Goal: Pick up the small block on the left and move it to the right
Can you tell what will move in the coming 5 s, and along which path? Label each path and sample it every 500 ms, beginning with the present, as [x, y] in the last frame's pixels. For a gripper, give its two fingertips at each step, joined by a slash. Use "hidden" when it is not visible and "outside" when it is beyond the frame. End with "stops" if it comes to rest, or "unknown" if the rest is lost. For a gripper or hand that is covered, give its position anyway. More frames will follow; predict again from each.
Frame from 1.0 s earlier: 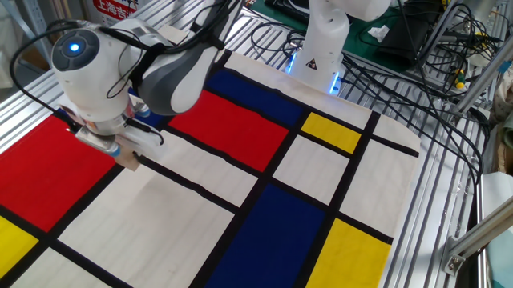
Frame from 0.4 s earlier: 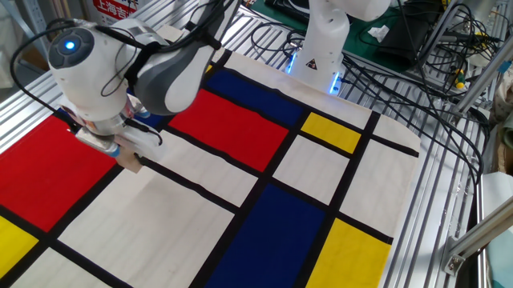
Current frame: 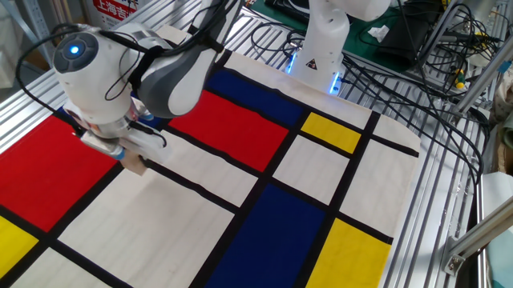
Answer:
small wooden block: [134, 162] [150, 173] [175, 182] [206, 182] [232, 187] [238, 195] [240, 201] [244, 207] [244, 211] [244, 214] [244, 216]
gripper: [133, 157]/[149, 165] [145, 166]/[162, 174] [167, 175]/[183, 184] [194, 176]/[210, 185] [225, 176]/[241, 186] [234, 185]/[250, 196] [239, 193]/[255, 204] [240, 197]/[256, 208] [240, 201]/[256, 211] [239, 205]/[256, 215] [239, 207]/[255, 217]

